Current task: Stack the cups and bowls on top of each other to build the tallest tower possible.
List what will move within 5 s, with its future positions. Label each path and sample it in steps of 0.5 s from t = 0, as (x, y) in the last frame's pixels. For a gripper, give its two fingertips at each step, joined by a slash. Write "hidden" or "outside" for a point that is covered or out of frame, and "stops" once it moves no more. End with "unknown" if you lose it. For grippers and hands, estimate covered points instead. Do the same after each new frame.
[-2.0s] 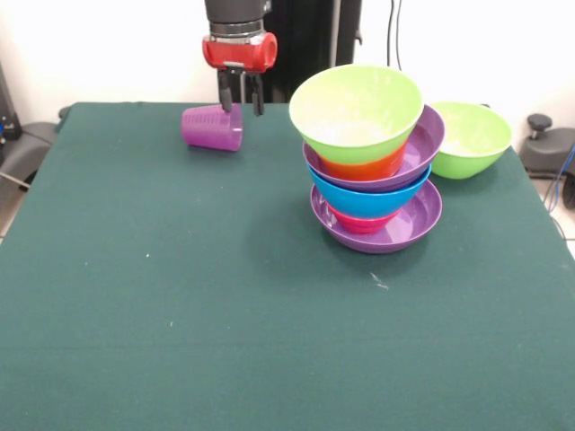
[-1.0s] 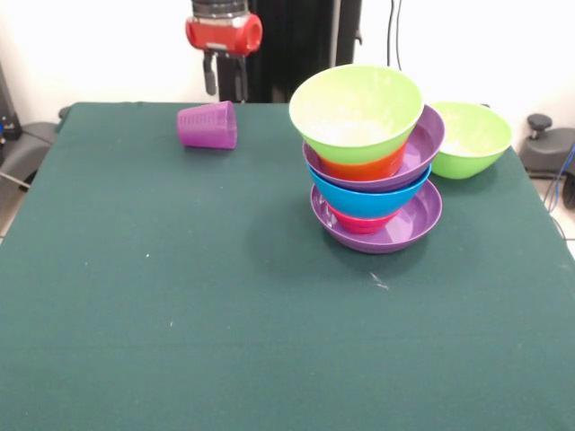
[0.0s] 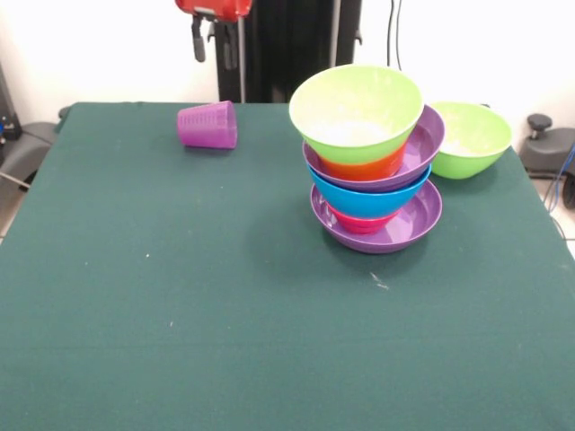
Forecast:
purple plastic cup: (208, 126) (208, 126) (208, 126) (208, 126) (208, 126) (208, 126) (206, 131) (199, 142) stops
gripper: (232, 67)/(209, 62) (248, 84)/(226, 80) (251, 95)/(230, 91) (257, 108)/(236, 104) (260, 124)/(240, 120) (262, 131)/(242, 127) (258, 127)/(237, 123) (251, 125)/(228, 121) (245, 129)/(221, 125) (232, 132)/(208, 127) (221, 119)/(198, 109)

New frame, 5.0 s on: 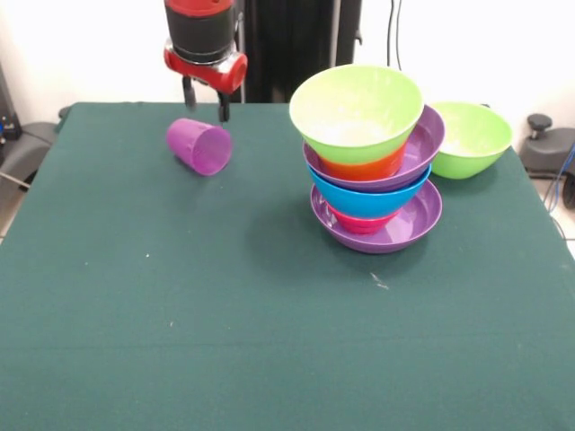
purple plastic cup: (199, 146) (218, 136) (234, 122) (236, 120) (230, 125) (219, 135) (216, 137) (221, 134) (226, 129) stops
gripper: (221, 117)/(198, 107) (223, 74)/(198, 57) (216, 89)/(193, 63) (228, 134)/(221, 101) (204, 137)/(203, 106) (188, 55)/(191, 24) outside outside outside outside outside

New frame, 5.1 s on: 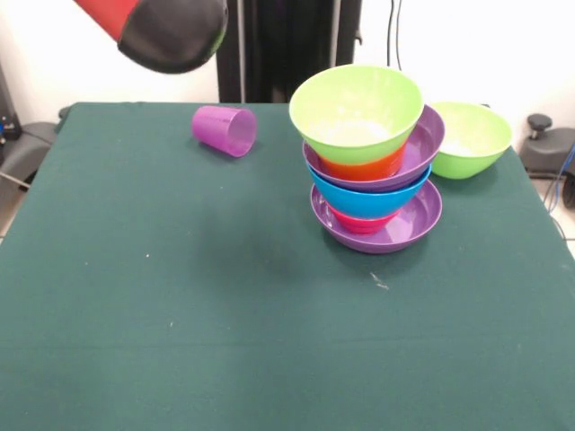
gripper: outside (122, 10)/outside (129, 45)/(145, 16) (121, 25)/outside (114, 23)/outside (132, 11)/outside outside outside (235, 17)/outside (232, 79)/(237, 36) (246, 94)/(250, 54)

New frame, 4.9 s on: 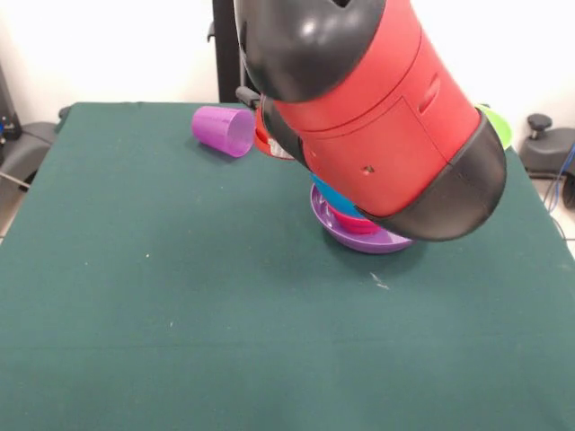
gripper: (237, 89)/(242, 47) (245, 101)/(248, 61) (230, 91)/(234, 50) (237, 60)/(244, 19) (174, 66)/(169, 29) (110, 61)/(98, 26) (128, 70)/(114, 36) (135, 76)/(120, 45) (103, 130)/(80, 105) (99, 154)/(74, 130) (104, 143)/(80, 117)

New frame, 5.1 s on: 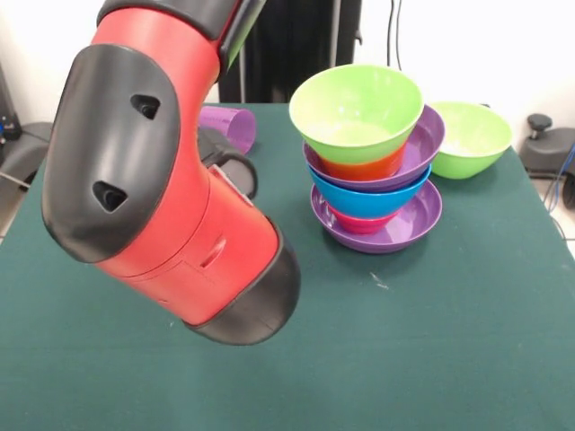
gripper: (130, 126)/(107, 98) (204, 116)/(182, 87) (203, 121)/(183, 92) (228, 136)/(212, 108) (265, 159)/(256, 130) (265, 161)/(258, 133) (259, 160)/(252, 132) (253, 158)/(247, 129) (229, 153)/(224, 125) (215, 145)/(210, 117) (216, 136)/(212, 108)

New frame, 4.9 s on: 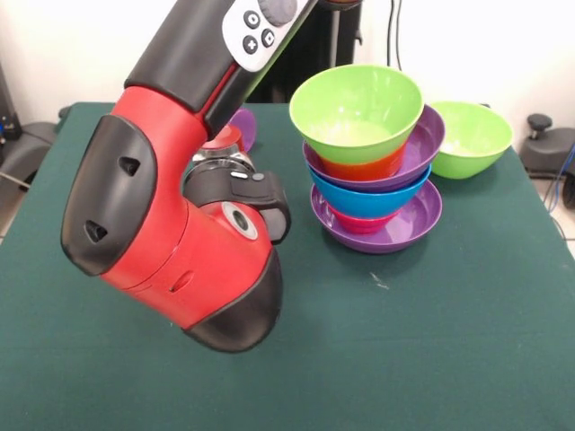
gripper: (216, 136)/(212, 108) (225, 131)/(223, 103) (192, 133)/(188, 105) (168, 118)/(168, 118) (169, 120)/(169, 120) (172, 135)/(168, 107) (182, 141)/(177, 113) (210, 159)/(208, 129) (186, 160)/(188, 129) (198, 167)/(207, 134) (220, 181)/(253, 170)

